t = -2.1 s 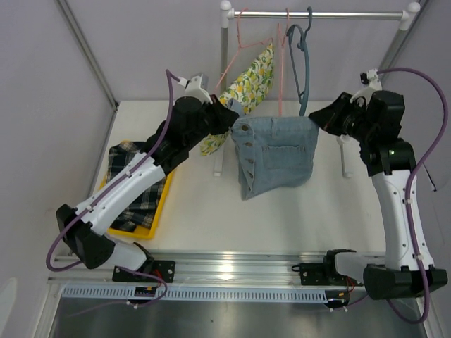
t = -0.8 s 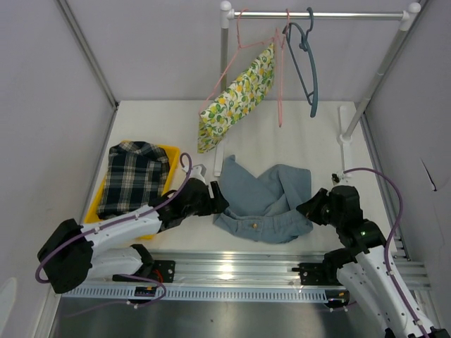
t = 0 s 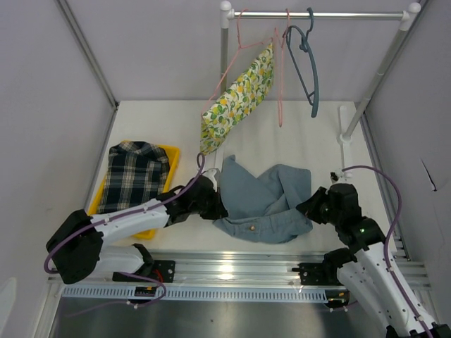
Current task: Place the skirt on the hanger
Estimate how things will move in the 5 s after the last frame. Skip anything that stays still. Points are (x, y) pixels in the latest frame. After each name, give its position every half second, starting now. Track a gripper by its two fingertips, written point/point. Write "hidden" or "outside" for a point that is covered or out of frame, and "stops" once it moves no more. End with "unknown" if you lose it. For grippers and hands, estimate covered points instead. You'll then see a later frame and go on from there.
blue denim skirt: (264, 203) (277, 148) (276, 149) (270, 188) (270, 193) stops
pink wire hanger: (281, 70) (288, 59) (279, 66) (276, 64) (268, 67) (276, 67) (274, 68) (281, 67) (278, 69) (276, 66) (274, 68)
blue plastic hanger: (304, 64) (306, 60) (300, 64) (296, 58) (290, 60) (295, 60) (297, 64) (301, 62) (304, 64) (295, 62) (302, 64)
robot's left gripper: (226, 214)/(226, 214) (243, 118)/(243, 118) (234, 137)/(234, 137) (223, 207)/(234, 209) (218, 161)/(232, 166) (229, 49)/(252, 54) (266, 62)/(287, 69) (268, 61)/(278, 65) (264, 60)/(282, 65) (272, 71)/(286, 75) (275, 72)/(276, 72)
robot's right gripper: (299, 207)/(299, 207) (332, 122)/(333, 122) (326, 136)/(326, 136) (305, 186)/(317, 196) (313, 163)/(326, 171) (310, 161)/(323, 169) (307, 163)/(320, 170) (307, 164)/(319, 171) (308, 165)/(319, 170) (307, 166)/(319, 171) (307, 169)/(318, 174)

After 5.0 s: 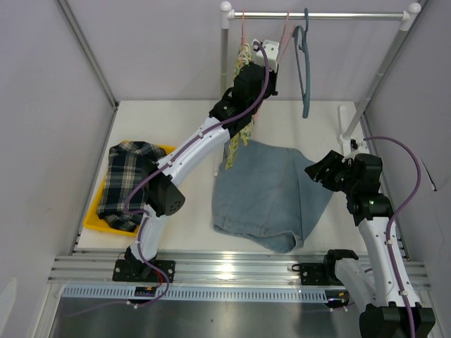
pink wire hanger: (273, 68) (269, 59) (259, 58) (240, 79) (226, 130) (248, 205) (271, 228) stops
blue plastic hanger: (302, 64) (292, 63) stops
robot's left gripper: (275, 72)/(276, 72) (271, 62)/(271, 62) (257, 61)/(257, 61) (236, 85)/(237, 85) (200, 128)/(200, 128) (237, 215)/(237, 215) (265, 236)/(265, 236) (263, 233)/(263, 233) stops
robot's right gripper: (307, 169)/(318, 174) (307, 169)/(318, 174) (307, 169)/(318, 174) (309, 173)/(320, 177) (316, 163)/(330, 168) (324, 160)/(340, 162) (305, 186)/(318, 188) (284, 212)/(295, 211) (283, 228)/(296, 227) (285, 239)/(296, 239) (290, 242)/(292, 242)

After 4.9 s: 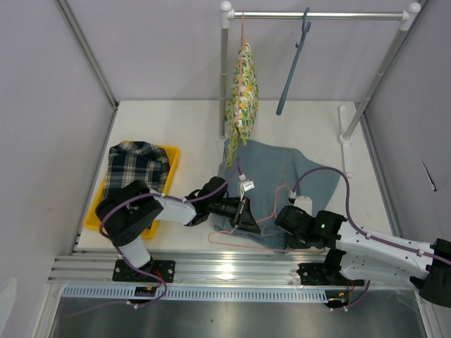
blue denim skirt: (270, 193) (271, 191) (274, 187) (277, 184) (282, 185) (284, 189) (283, 190) (283, 190) (283, 191) (285, 192) (286, 195)
pink wire hanger: (270, 230) (269, 227) (265, 219) (263, 210) (262, 207) (263, 208) (263, 208) (263, 208) (264, 208) (267, 205) (271, 201)
robot's left gripper: (260, 231)/(260, 231) (259, 232)/(259, 232) (255, 221)/(255, 221) (253, 213)/(253, 213) (250, 212)/(250, 212) (252, 212)/(252, 212) (252, 212)/(252, 212) (252, 212)/(252, 212) (253, 213)/(253, 213) (258, 209)/(258, 209) (260, 202)/(260, 202)
robot's right gripper: (288, 242)/(294, 242) (290, 228)/(291, 228) (300, 215)/(300, 215) (319, 199)/(319, 199) (323, 194)/(323, 194) (297, 203)/(308, 206) (243, 218)/(257, 213) (228, 229)/(238, 224) (239, 225)/(240, 225) (247, 207)/(248, 207) (247, 221)/(248, 221)

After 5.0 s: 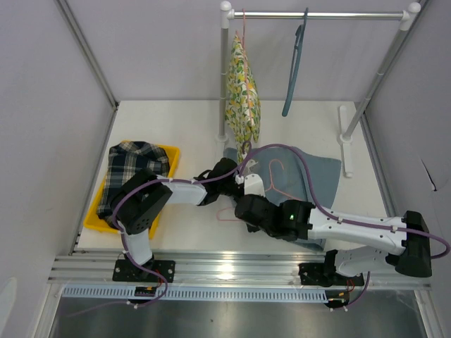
blue denim skirt: (287, 195) (279, 197) (280, 199) (285, 199) (285, 202) (273, 197) (263, 193) (260, 193) (260, 193) (257, 190) (254, 191)
pink wire hanger: (271, 201) (269, 200) (268, 201) (269, 201) (271, 201) (268, 196) (260, 184) (257, 183) (257, 183) (255, 182) (251, 180)
robot's left gripper: (260, 202)/(260, 202) (257, 202)/(257, 202) (256, 204)/(256, 204) (259, 207)/(259, 207) (260, 206)/(260, 206) (254, 197)/(254, 197) (245, 188)/(245, 188) (246, 190)/(246, 190) (245, 192)/(245, 192) (243, 189)/(243, 190) (241, 186)/(241, 186)
robot's right gripper: (247, 216)/(248, 216) (248, 239)/(249, 238) (255, 223)/(255, 223) (262, 201)/(262, 201) (256, 205)/(257, 205) (251, 238)/(252, 238) (243, 253)/(259, 242) (229, 236)/(244, 224) (222, 238)/(235, 224) (223, 237)/(224, 237) (215, 239)/(229, 227)

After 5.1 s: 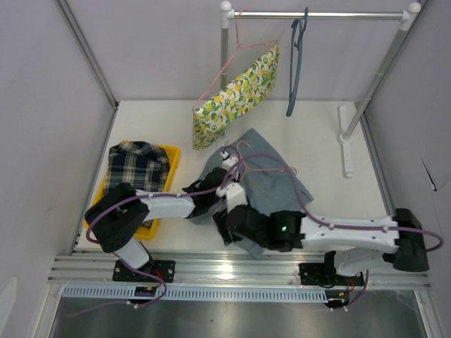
blue denim skirt: (253, 192) (250, 190) (250, 190) (252, 189) (259, 190) (266, 189) (261, 183) (254, 166) (261, 130) (262, 105) (261, 98)
pink wire hanger: (250, 179) (247, 176) (247, 176) (247, 175) (245, 172) (243, 166) (246, 160) (252, 142) (261, 101) (262, 73) (260, 67)
robot's left gripper: (240, 187)/(240, 187) (237, 185)/(237, 185) (238, 185)/(238, 185) (236, 184)/(236, 184) (233, 182)/(233, 182) (237, 179)/(237, 179) (244, 169)/(244, 169) (252, 145)/(252, 145) (259, 103)/(259, 103) (255, 77)/(255, 77) (258, 69)/(258, 69)
robot's right gripper: (219, 229)/(235, 218) (294, 186)/(310, 193) (299, 188)/(313, 198) (308, 188)/(308, 188) (317, 197)/(317, 197) (325, 195)/(325, 195) (315, 188)/(316, 189) (308, 165)/(320, 173) (312, 161)/(326, 169) stops

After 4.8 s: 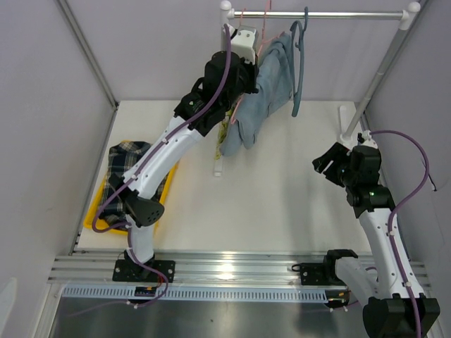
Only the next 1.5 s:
robot's left gripper: (257, 69)/(257, 69) (259, 74)/(259, 74) (243, 73)/(263, 78) (195, 134)/(217, 140)

